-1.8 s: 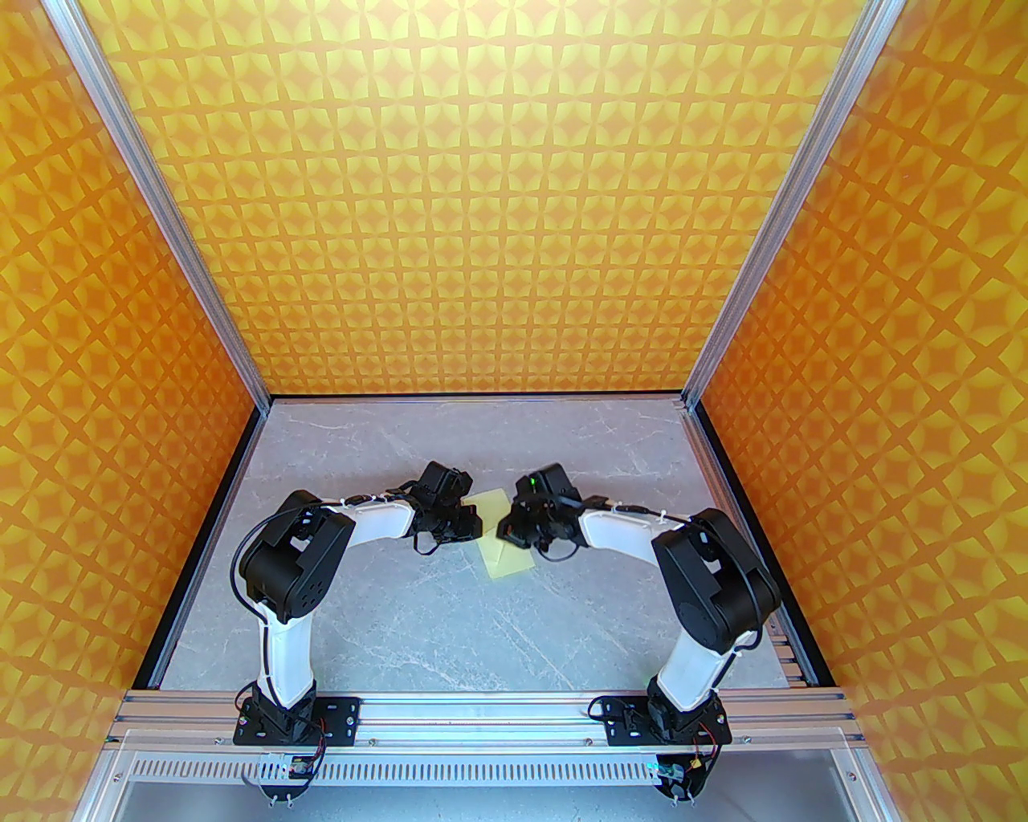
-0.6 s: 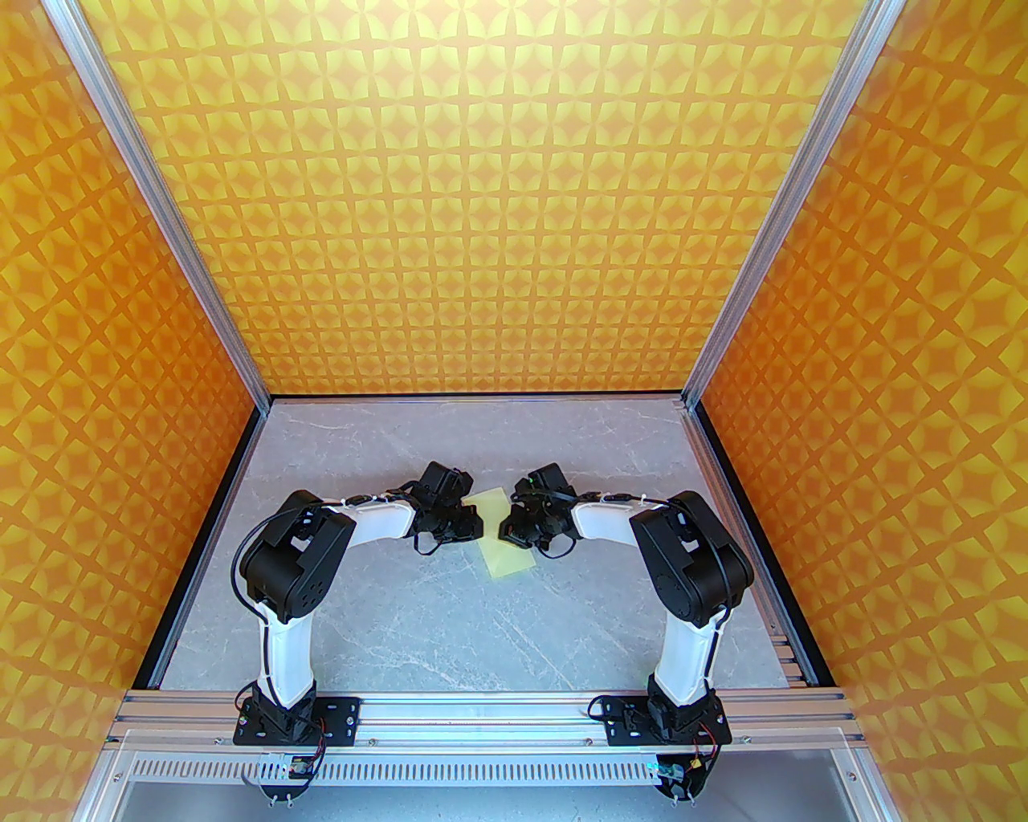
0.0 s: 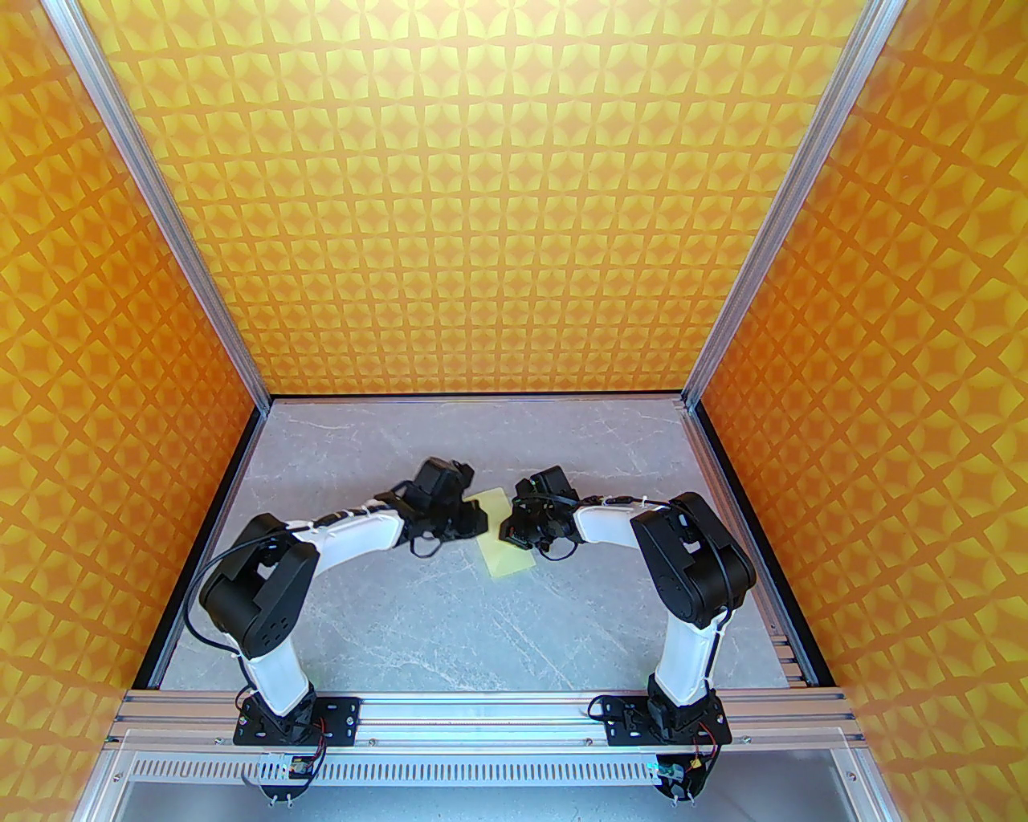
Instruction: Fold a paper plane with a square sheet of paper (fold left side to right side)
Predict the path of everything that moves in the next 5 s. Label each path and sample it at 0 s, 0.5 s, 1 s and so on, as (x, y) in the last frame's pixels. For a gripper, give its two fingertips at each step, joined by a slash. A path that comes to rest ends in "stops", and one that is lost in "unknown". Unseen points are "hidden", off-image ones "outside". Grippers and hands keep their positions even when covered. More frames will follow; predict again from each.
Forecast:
left gripper: (485, 523)/(485, 528) (498, 552)/(498, 557) (495, 559)/(495, 563) (498, 558)/(498, 563) (501, 557)/(501, 562) (502, 557)/(502, 562) (503, 557)/(503, 562) (505, 554)/(505, 559) (515, 538)/(515, 543) (515, 542)/(515, 547) (500, 561)/(500, 566)
right gripper: (501, 533)/(501, 538) (501, 533)/(501, 538) (501, 533)/(501, 538) (508, 532)/(508, 536) (514, 530)/(514, 535) (533, 521)/(533, 526) (544, 515)/(544, 520) (520, 528)/(520, 533) stops

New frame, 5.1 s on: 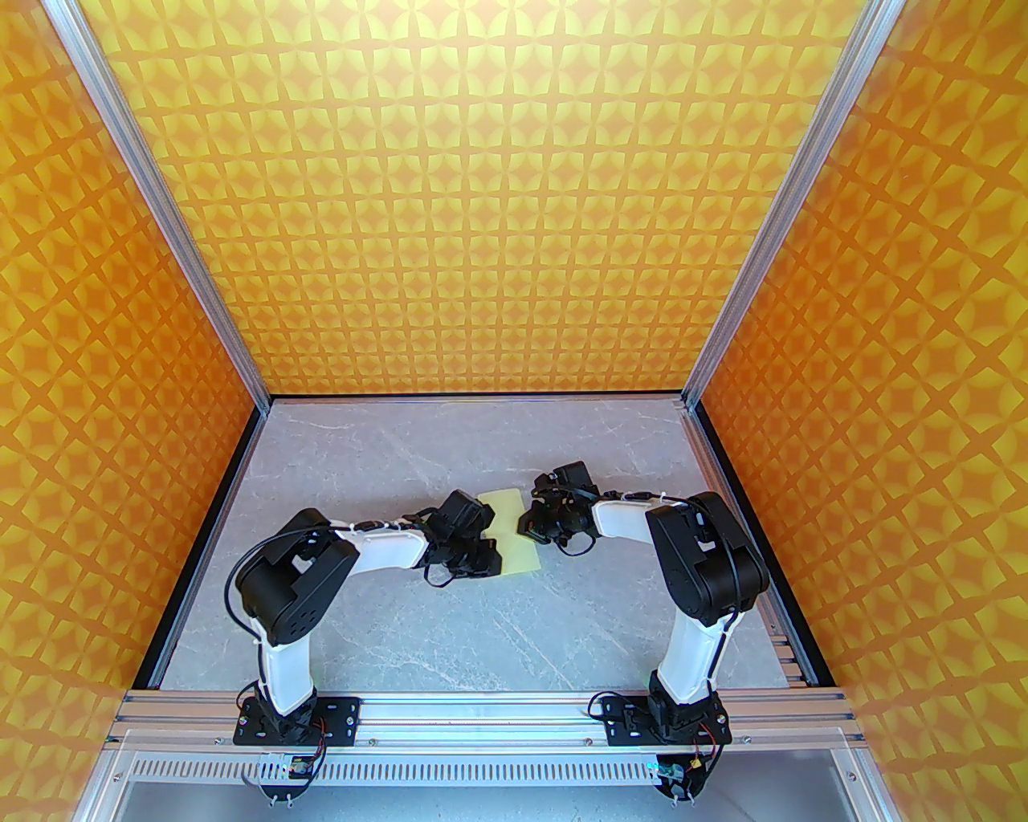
left gripper: (496, 565)/(496, 570) (496, 539)/(496, 544) (495, 514)/(496, 518) (496, 495)/(497, 500) (499, 507)/(501, 512) (503, 519)/(504, 523) (503, 528)/(503, 533) stops
right gripper: (519, 528)/(519, 533) (519, 529)/(519, 534) (519, 529)/(519, 534) (519, 530)/(519, 535) (520, 530)/(520, 535) (520, 530)/(520, 535) (520, 530)/(520, 535) (520, 530)/(520, 535) (520, 530)/(520, 535) (526, 541)/(526, 545) (530, 549)/(530, 554)

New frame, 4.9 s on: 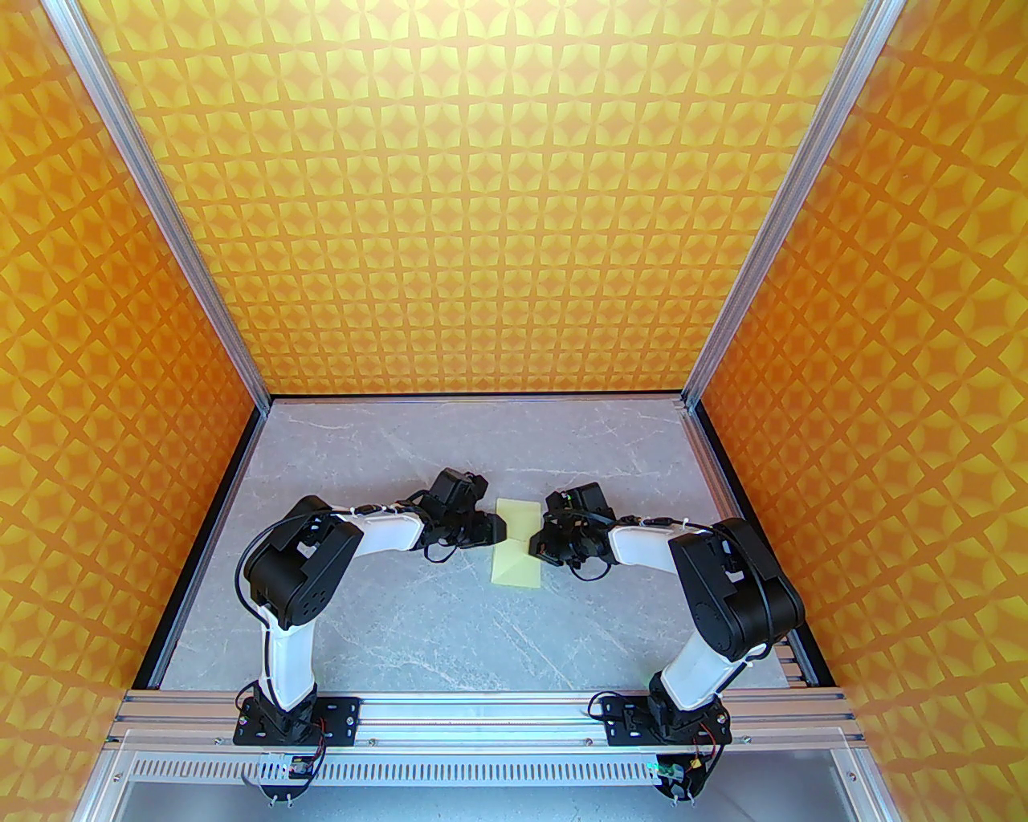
left gripper: (503, 531)/(503, 536) (509, 539)/(509, 544) (511, 525)/(511, 530) (503, 525)/(503, 530) (505, 524)/(505, 529) (506, 524)/(506, 529) (506, 519)/(506, 524) (501, 503)/(502, 508) (507, 511)/(507, 516) (509, 528)/(509, 533) (508, 542)/(508, 547)

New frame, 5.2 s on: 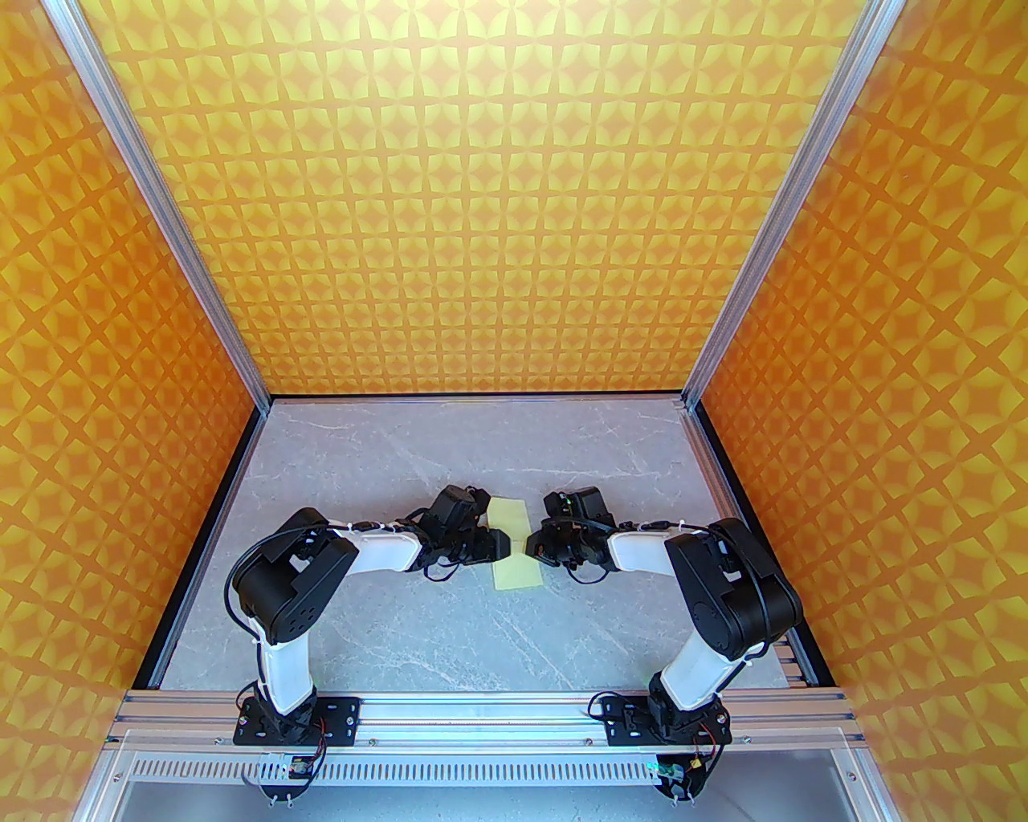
yellow paper sheet: (512, 544) (494, 523) (474, 510) (458, 529) (466, 539) stops
left gripper: (508, 547)/(508, 552) (492, 532)/(492, 537) (481, 523)/(480, 528) (487, 537)/(481, 542) (474, 546)/(472, 551) (468, 539)/(468, 544) (463, 531)/(464, 536) (471, 535)/(472, 540) (479, 539)/(480, 544) (477, 541)/(479, 546) (469, 540)/(471, 544)
right gripper: (527, 549)/(527, 554) (538, 533)/(538, 538) (553, 519)/(553, 524) (576, 515)/(576, 520) (564, 521)/(564, 526) (524, 528)/(524, 533) (483, 535)/(483, 539) (484, 535)/(484, 539) (485, 535)/(485, 539) (485, 537)/(485, 541) (480, 551)/(480, 556)

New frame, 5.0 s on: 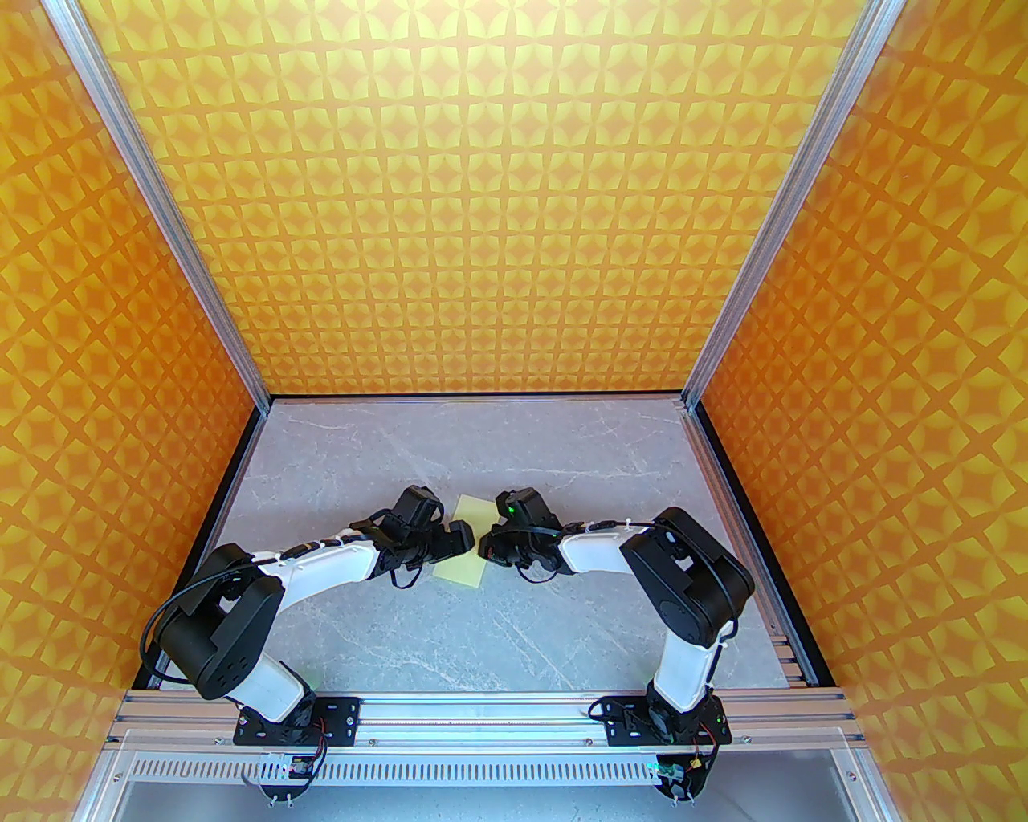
left gripper: (469, 539)/(471, 544) (475, 542)/(477, 547) (479, 539)/(480, 544) (485, 530)/(487, 535) (484, 518)/(486, 523) (478, 524)/(480, 529) (474, 536)/(476, 541) stops

